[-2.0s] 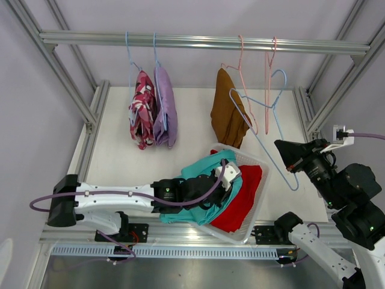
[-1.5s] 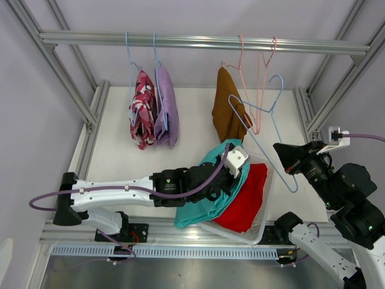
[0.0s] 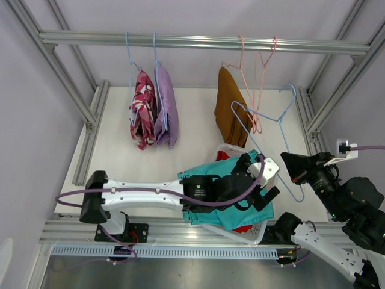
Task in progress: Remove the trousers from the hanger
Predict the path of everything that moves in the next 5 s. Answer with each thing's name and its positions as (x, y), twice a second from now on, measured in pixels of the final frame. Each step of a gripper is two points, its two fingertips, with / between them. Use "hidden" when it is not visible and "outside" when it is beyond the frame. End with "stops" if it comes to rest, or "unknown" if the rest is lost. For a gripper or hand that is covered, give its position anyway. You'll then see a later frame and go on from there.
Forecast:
blue wire hanger: (272, 138) (272, 138) (273, 139) (273, 139) (273, 139) (276, 138) (298, 131) (294, 118) (290, 106) (287, 93) (278, 85)
robot's left gripper: (254, 171)/(272, 192) (228, 174)/(247, 192) (223, 186)/(241, 199) (229, 175)/(249, 188) (233, 186)/(251, 200) (233, 180)/(252, 195) (213, 141)/(235, 160) (160, 122)/(184, 132) (145, 128)/(169, 135) stops
robot's right gripper: (283, 152)/(283, 152) (284, 152)/(284, 152) (285, 153)/(285, 153) (285, 153)/(285, 153) (286, 153)/(286, 153) (287, 152)/(287, 152) (312, 145)/(312, 145) (338, 132)/(338, 132) (288, 118)/(288, 118) (290, 101)/(290, 101) (282, 93)/(282, 93)

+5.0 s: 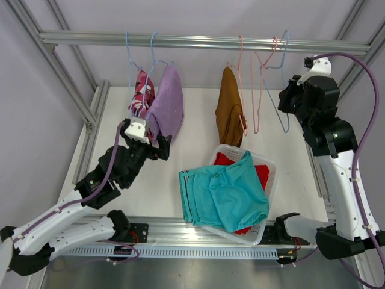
brown trousers: (230, 110) (228, 110) (228, 110) (228, 110) (227, 110) (229, 110) (226, 109) (229, 110) (223, 110) (221, 111) (227, 111)
robot's right gripper: (282, 93)/(282, 93) (276, 100)/(282, 101) (279, 92)/(296, 96) (257, 73)/(273, 73) (232, 84)/(247, 84) (225, 91)/(237, 90) (224, 100)/(230, 100) (225, 92)/(230, 93) (229, 93)/(229, 93) (228, 92)/(228, 92) (230, 89)/(230, 89)

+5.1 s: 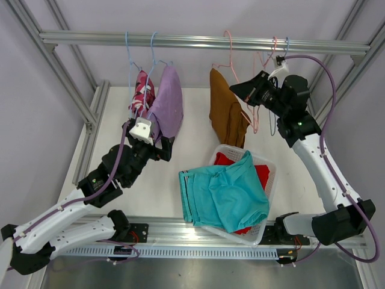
blue wire hanger: (274, 86) (276, 86) (275, 86) (278, 86) (283, 84) (281, 84) stops
brown trousers: (228, 111) (224, 101) (226, 111) (238, 126) (250, 140) stops
pink wire hanger: (234, 87) (236, 74) (237, 90) (259, 105) (272, 122) (271, 129) (272, 130) (272, 131) (271, 131) stops
robot's left gripper: (149, 128)/(173, 136) (149, 128)/(173, 136) (149, 128)/(173, 136) (160, 132)/(183, 144) (187, 145)/(208, 162) (223, 149)/(242, 168) (241, 147)/(261, 166) (246, 144)/(265, 163) (248, 140)/(267, 159) (249, 138)/(268, 156) (252, 139)/(270, 157)
robot's right gripper: (231, 87)/(231, 87) (234, 76)/(234, 76) (236, 91)/(236, 91) (258, 108)/(258, 108) (264, 128)/(264, 128) (263, 131)/(263, 131) (262, 131)/(262, 131) (263, 133)/(263, 133) (261, 133)/(261, 133) stops

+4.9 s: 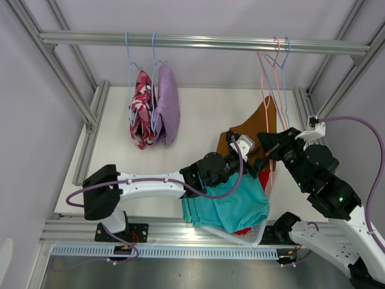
brown trousers: (250, 140) (250, 140) (248, 140) (250, 140) (250, 140) (243, 133) (231, 131) (215, 134) (201, 138) (190, 140) (155, 136)
pink wire hanger: (269, 131) (267, 131) (270, 131) (268, 134) (269, 136) (261, 129) (252, 129) (244, 133) (240, 137) (237, 141) (244, 152)
robot's left gripper: (251, 139)/(270, 157) (252, 138)/(270, 156) (254, 137)/(266, 150) (264, 142)/(264, 142) (264, 141)/(264, 141) (248, 131)/(248, 131) (237, 129)/(237, 129) (210, 119)/(210, 119) (185, 124)/(185, 124) (174, 128)/(174, 128) (133, 110)/(133, 110)
robot's right gripper: (259, 133)/(259, 133) (258, 134)/(258, 134) (261, 135)/(261, 135) (259, 137)/(259, 137) (260, 140)/(260, 140) (253, 139)/(253, 139) (247, 142)/(247, 142) (243, 145)/(243, 145) (246, 144)/(246, 144) (244, 148)/(244, 148) (251, 160)/(251, 160)

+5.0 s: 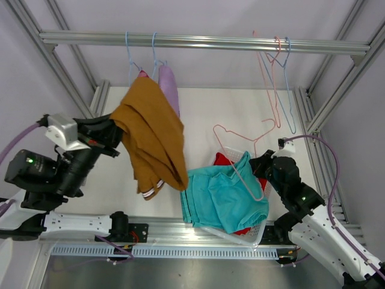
blue wire hanger: (283, 84) (270, 85) (263, 82) (268, 82) (271, 83) (272, 84) (274, 85) (275, 85) (274, 84) (273, 83) (268, 81)
brown trousers: (152, 136) (155, 143) (177, 160) (186, 165) (202, 176) (214, 184) (223, 192) (225, 194) stops
pink wire hanger: (245, 153) (250, 146) (264, 127) (265, 131) (266, 133) (268, 134) (270, 136) (270, 137) (272, 136) (276, 134) (282, 131)
robot's left gripper: (129, 109)/(129, 109) (141, 116)/(141, 116) (175, 143)/(175, 143) (189, 151)/(189, 151) (217, 167)/(217, 167) (247, 193)/(247, 193) (254, 217)/(254, 218) (251, 209)/(263, 226) (248, 222)/(263, 247) (241, 202)/(260, 225) (237, 183)/(256, 199)
robot's right gripper: (251, 160)/(251, 160) (256, 150)/(256, 150) (269, 135)/(269, 135) (269, 139)/(269, 139) (270, 141)/(270, 141) (271, 141)/(271, 141) (273, 144)/(273, 144) (274, 145)/(274, 145) (277, 143)/(277, 143) (279, 143)/(279, 143) (284, 139)/(284, 139)

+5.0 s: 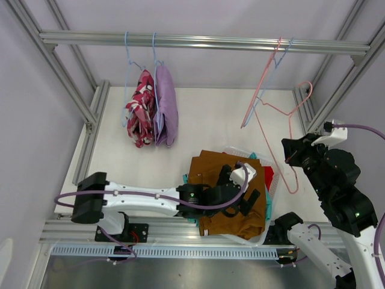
blue wire hanger: (268, 81) (269, 82) (269, 83) (274, 84) (279, 84) stops
pink wire hanger: (282, 131) (284, 133) (290, 135) (303, 137) (312, 135) (308, 115) (303, 98) (292, 88) (290, 82) (286, 84) (285, 87)
robot's left gripper: (236, 182)/(255, 199) (240, 192)/(258, 205) (237, 185)/(257, 204) (187, 131)/(211, 148) (164, 119)/(188, 129) (153, 124)/(176, 131) stops
robot's right gripper: (284, 139)/(284, 139) (286, 143)/(286, 143) (290, 141)/(290, 141) (311, 143)/(311, 143) (314, 143)/(314, 143) (307, 121)/(307, 121) (303, 105)/(303, 105) (293, 94)/(293, 94) (294, 87)/(294, 87) (285, 90)/(285, 90) (285, 96)/(285, 96)

